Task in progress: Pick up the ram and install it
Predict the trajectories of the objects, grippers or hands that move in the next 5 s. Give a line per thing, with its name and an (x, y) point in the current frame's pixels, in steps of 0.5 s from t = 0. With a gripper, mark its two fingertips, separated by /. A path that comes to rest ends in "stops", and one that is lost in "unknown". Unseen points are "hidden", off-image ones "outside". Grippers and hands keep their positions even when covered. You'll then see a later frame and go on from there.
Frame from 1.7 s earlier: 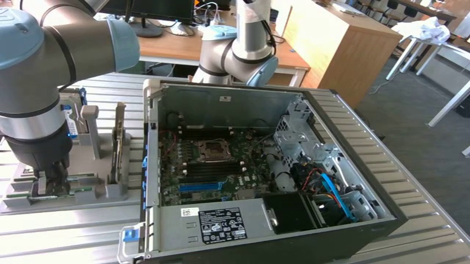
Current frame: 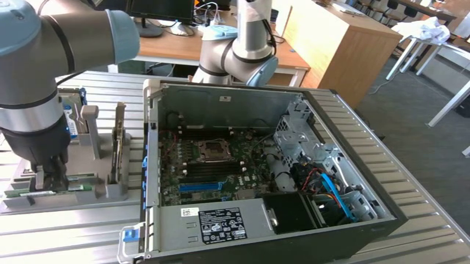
green RAM stick: (48, 191) (47, 188) (45, 185) (43, 181) (41, 176) (40, 172) (39, 168) (38, 163) (36, 158) (34, 153) (33, 148)
gripper: (62, 188)/(61, 189) (61, 186)/(61, 186) (60, 182)/(59, 183) (58, 177)/(58, 178) (57, 173)/(57, 174) (55, 169)/(55, 170) (54, 165)/(54, 165) (52, 161)/(52, 162) (51, 156)/(51, 157) (49, 151)/(49, 152) (47, 146)/(47, 147)

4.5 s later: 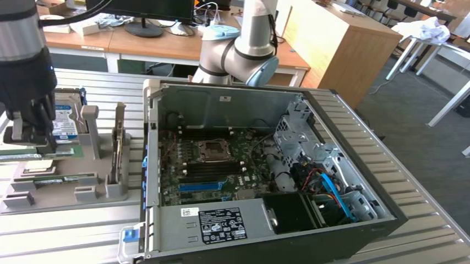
green RAM stick: (34, 153) (33, 148) (32, 144) (30, 139) (28, 135) (26, 129) (25, 124) (23, 120) stops
gripper: (49, 151)/(49, 152) (47, 146)/(47, 147) (46, 141)/(45, 142) (44, 136)/(43, 137) (42, 131)/(41, 132) (40, 126)/(39, 126) (38, 120)/(38, 121) (36, 116)/(36, 117) stops

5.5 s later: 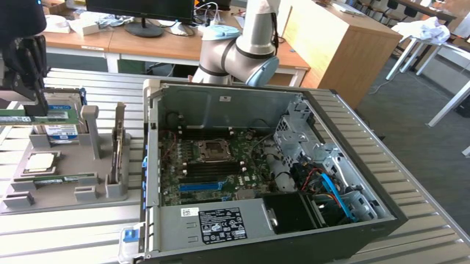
green RAM stick: (25, 117) (32, 117) (38, 117) (43, 117) (48, 117) (53, 118) (58, 118) (63, 118) (69, 118) (76, 118) (84, 118)
gripper: (40, 113)/(40, 114) (46, 113)/(46, 114) (53, 113)/(52, 114) (58, 113)/(58, 114) (63, 114)/(63, 114) (69, 114)/(68, 115) (74, 114)/(74, 115) (80, 114)/(80, 115) (87, 114)/(87, 115) (94, 114)/(93, 115) (101, 115)/(101, 115)

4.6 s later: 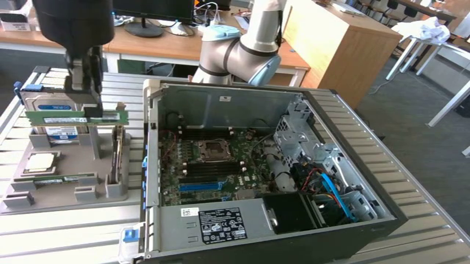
green RAM stick: (77, 118) (85, 118) (93, 118) (102, 119) (109, 119) (116, 119) (124, 119) (131, 120) (138, 120) (146, 120) (157, 120)
gripper: (95, 114)/(95, 115) (103, 115)/(103, 115) (111, 115)/(110, 116) (118, 115)/(118, 116) (125, 115)/(125, 116) (132, 115)/(132, 116) (139, 116)/(139, 116) (146, 116)/(146, 116) (153, 116)/(153, 117) (160, 116)/(160, 117) (168, 116)/(168, 117)

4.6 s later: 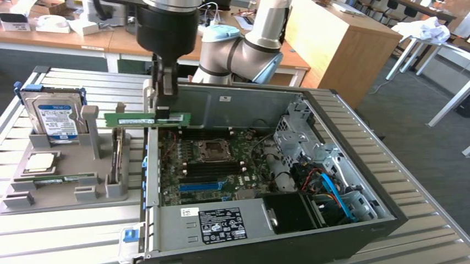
green RAM stick: (148, 120) (159, 120) (170, 120) (177, 120) (183, 120) (187, 121) (192, 121) (196, 121) (198, 121) (201, 121) (203, 122)
gripper: (162, 116)/(162, 117) (172, 116)/(172, 117) (180, 117)/(180, 117) (191, 117)/(191, 118) (196, 117)/(196, 118) (200, 117)/(200, 118) (204, 118)/(204, 118) (208, 118)/(208, 119) (211, 118)/(211, 119) (213, 118)/(214, 119) (216, 118)/(216, 119)

